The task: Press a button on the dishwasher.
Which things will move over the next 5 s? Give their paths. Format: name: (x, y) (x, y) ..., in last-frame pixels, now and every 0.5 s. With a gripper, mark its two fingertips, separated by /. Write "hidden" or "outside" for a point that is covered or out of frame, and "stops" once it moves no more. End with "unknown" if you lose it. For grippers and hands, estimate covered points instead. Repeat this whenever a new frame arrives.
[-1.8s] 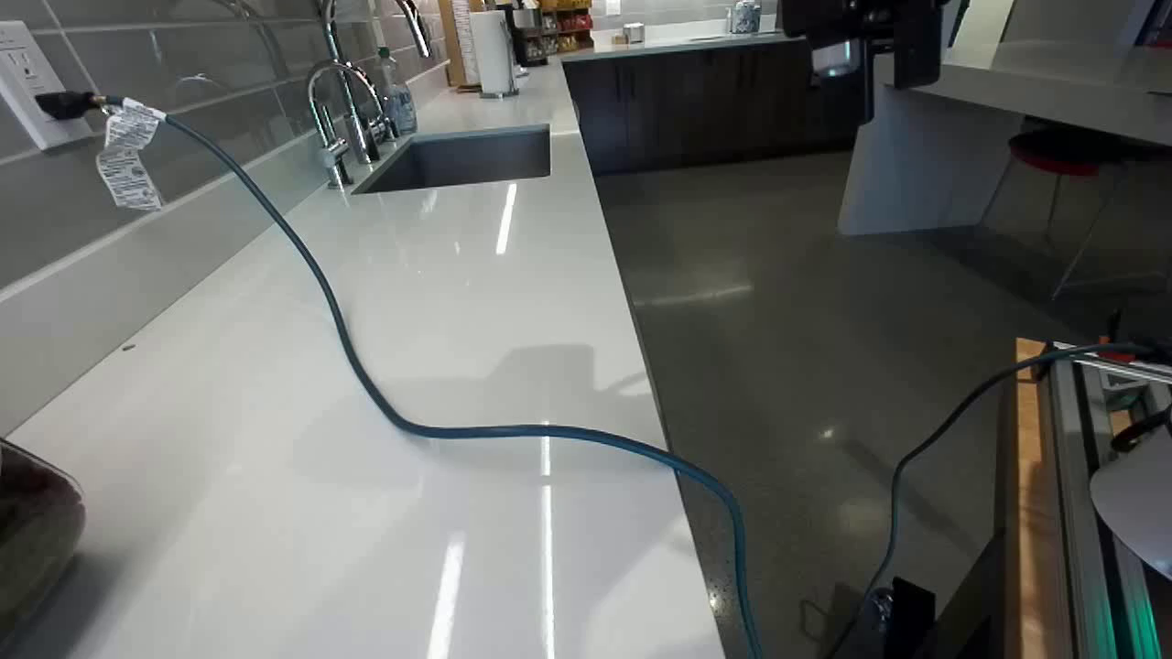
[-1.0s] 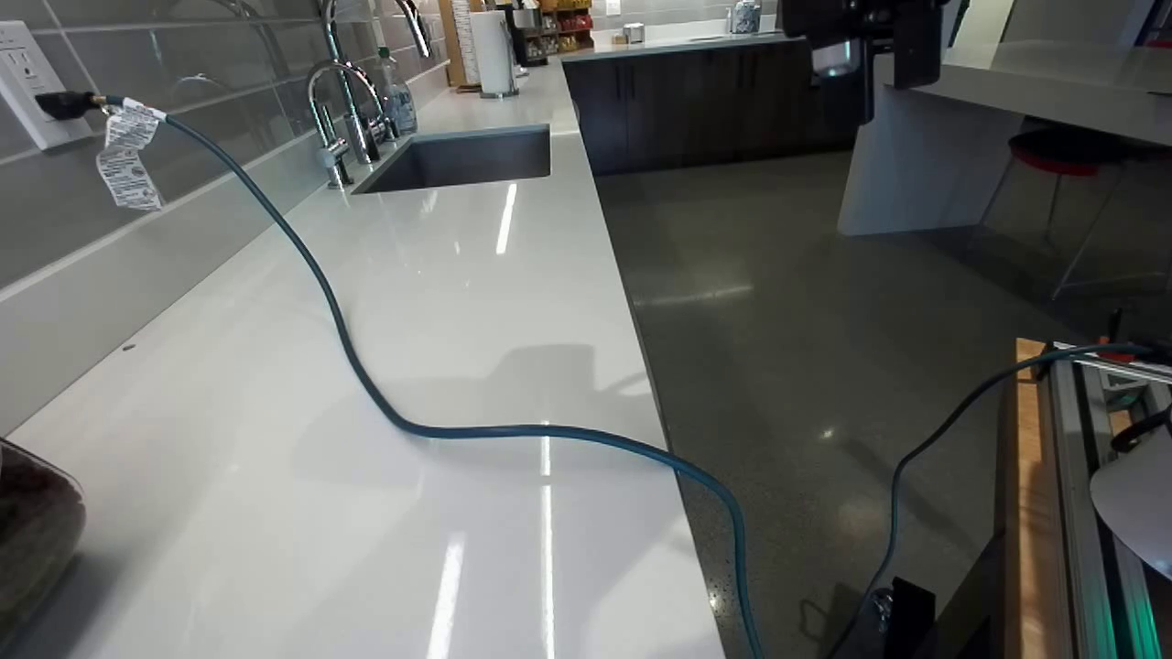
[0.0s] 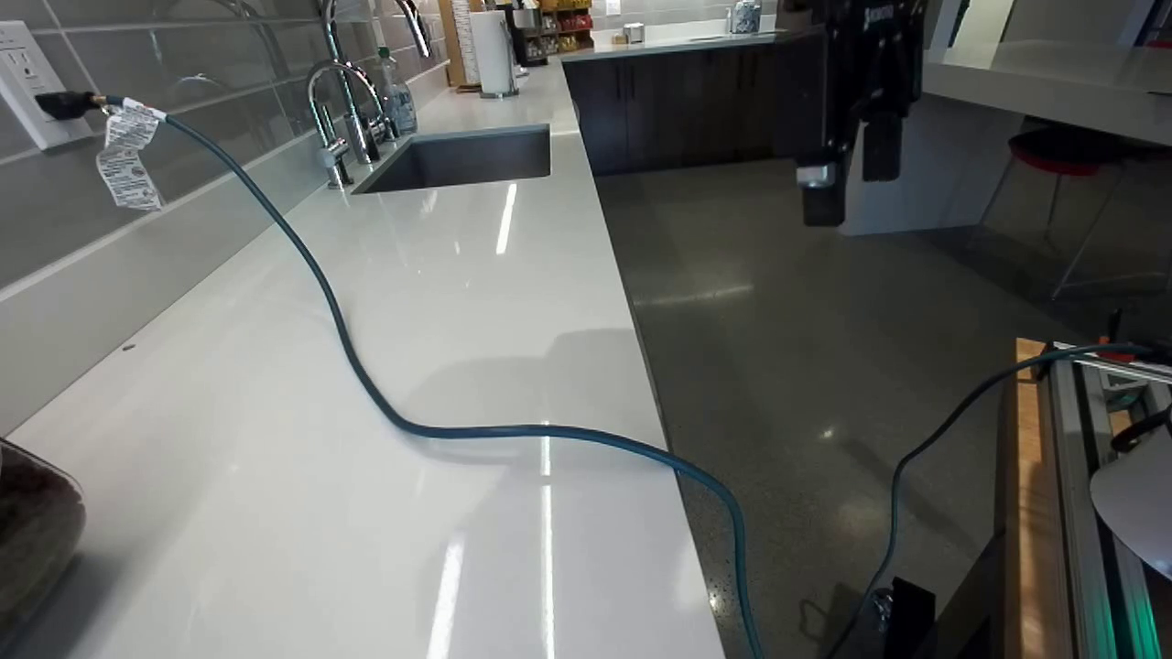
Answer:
gripper: (875, 180)/(825, 222) (796, 227)/(786, 268) (787, 238)/(782, 280) (787, 238)/(782, 280) (798, 255)/(790, 300) (747, 269)/(744, 317) (715, 299)/(727, 348) (694, 333)/(714, 383) (687, 364)/(703, 415) (688, 374)/(702, 425) (676, 366)/(690, 418)

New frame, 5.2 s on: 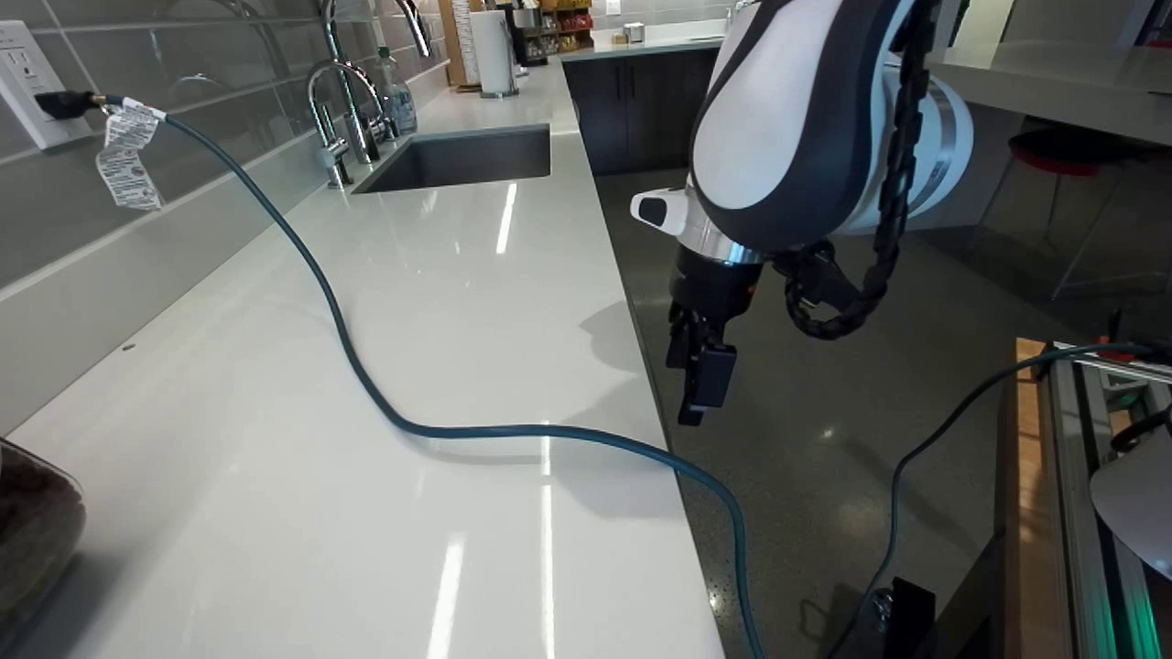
gripper: (673, 369)/(688, 421) (684, 371)/(697, 421) (693, 380)/(705, 417) (702, 400)/(705, 409) (704, 403)/(705, 404) (697, 405)/(697, 405) (688, 409)/(688, 409) (682, 411)/(682, 411) (675, 412)/(675, 413) stops

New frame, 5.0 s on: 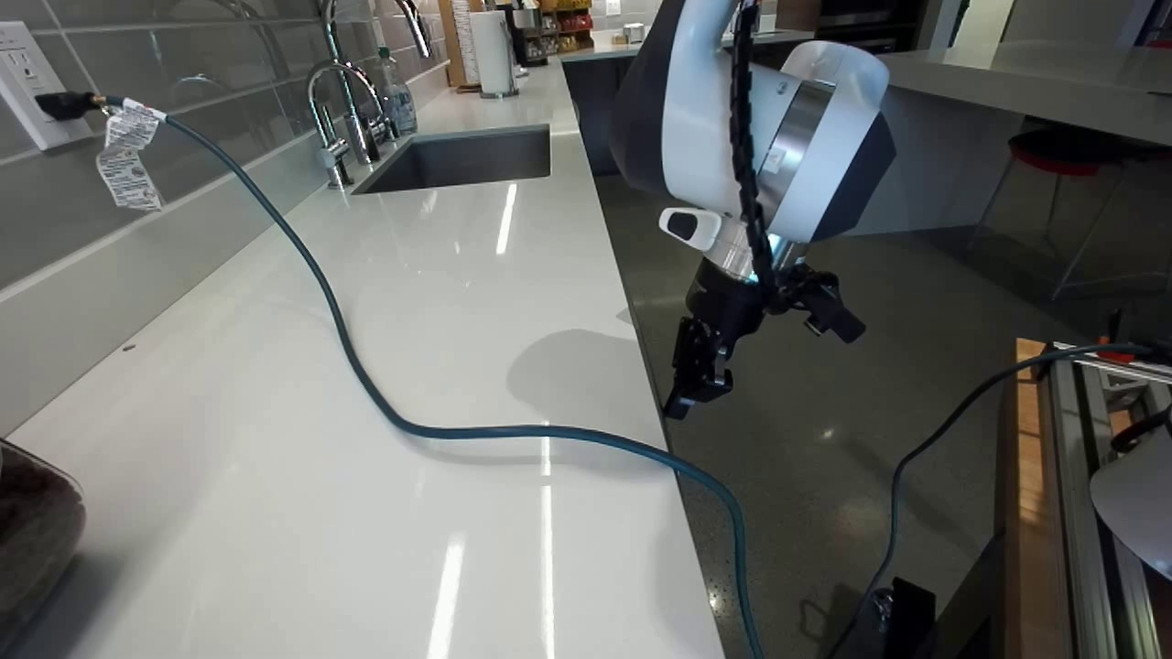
gripper: (673, 414)/(673, 415) (673, 416)/(673, 416) (673, 416)/(673, 416) (673, 415)/(673, 416) (672, 412)/(672, 413) (672, 411)/(672, 411) (672, 411)/(672, 411) (672, 410)/(672, 411) (681, 383)/(686, 405) (690, 369)/(701, 421) (708, 375)/(718, 431)

